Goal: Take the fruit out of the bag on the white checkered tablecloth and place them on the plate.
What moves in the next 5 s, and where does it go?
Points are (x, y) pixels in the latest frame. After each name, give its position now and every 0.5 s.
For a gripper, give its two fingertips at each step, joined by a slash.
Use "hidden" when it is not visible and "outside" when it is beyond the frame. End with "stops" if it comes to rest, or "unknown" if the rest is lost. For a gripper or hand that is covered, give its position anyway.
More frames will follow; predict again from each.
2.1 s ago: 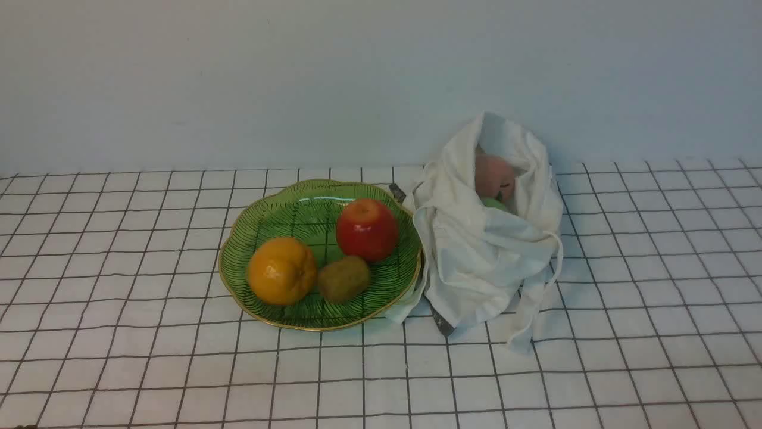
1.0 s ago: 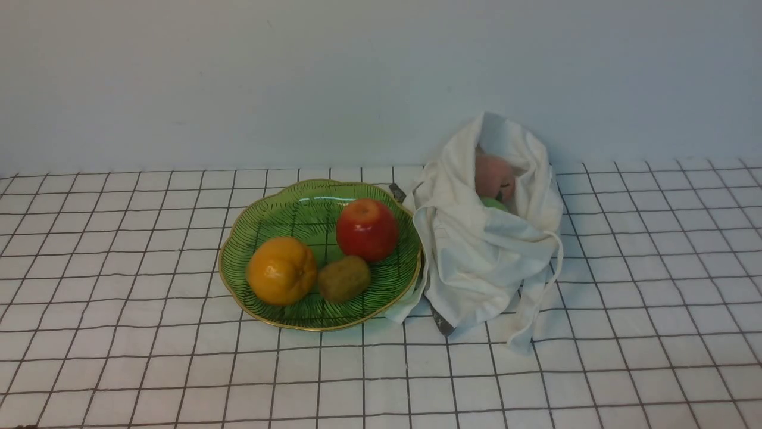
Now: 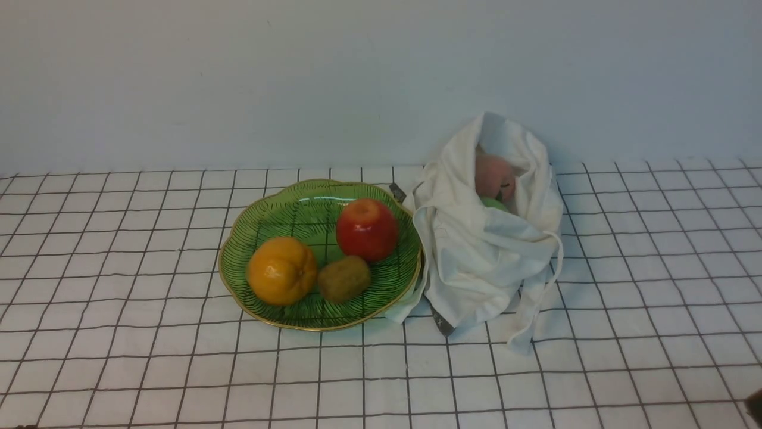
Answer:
robot's right gripper: outside outside (613, 191)/(621, 191) (475, 184)/(515, 184) (465, 211)/(509, 212) (463, 217)/(503, 216) (480, 215)/(519, 209) (525, 191)/(525, 191) (496, 207)/(530, 201) (472, 217)/(515, 215) (462, 226)/(508, 226)

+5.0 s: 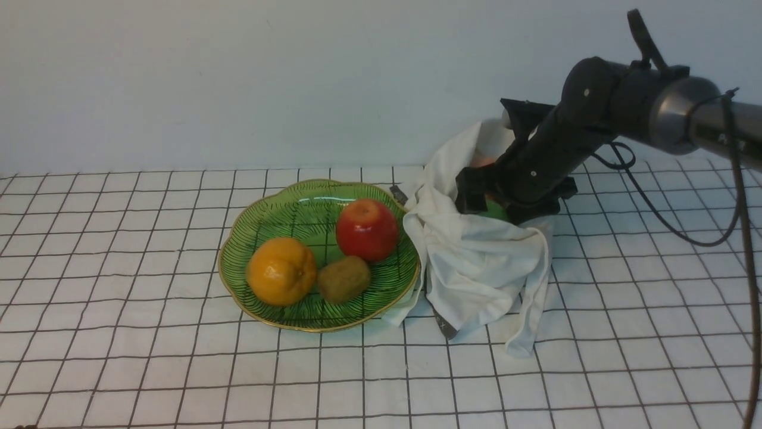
green apple: (493, 223) (502, 220) (522, 180) (438, 161) (346, 232) (340, 235) (343, 249) (353, 250) (365, 251) (371, 252) (372, 252)
red apple: (367, 230) (367, 230) (367, 230) (367, 230) (366, 228) (358, 214) (350, 210) stops
brown kiwi: (344, 279) (344, 279) (344, 279) (344, 279) (344, 281) (345, 288) (342, 302) stops
robot's right gripper: (462, 226)/(508, 226) (471, 222)/(516, 219) (504, 174)/(553, 165) (433, 131)/(480, 128) (329, 224)/(369, 206) (362, 199)/(404, 175) (516, 114)/(533, 103) (728, 184)/(728, 184) (726, 337)/(726, 337) (741, 323)/(741, 323) (748, 356)/(748, 356)

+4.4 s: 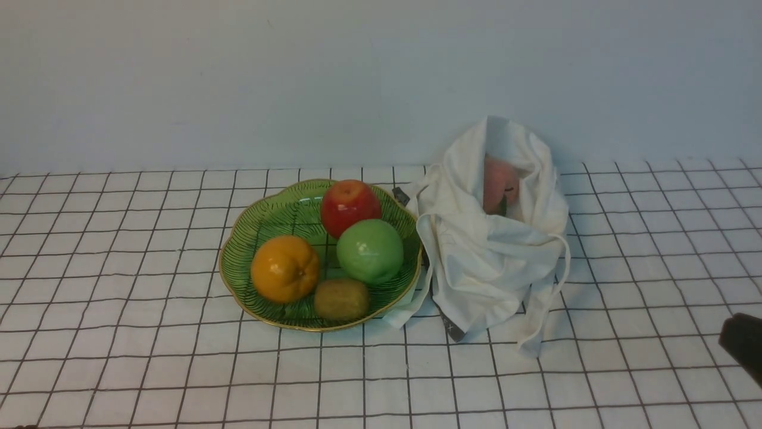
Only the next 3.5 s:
robot's right gripper: (741, 323)/(741, 323) (741, 331)/(741, 330) outside outside stops

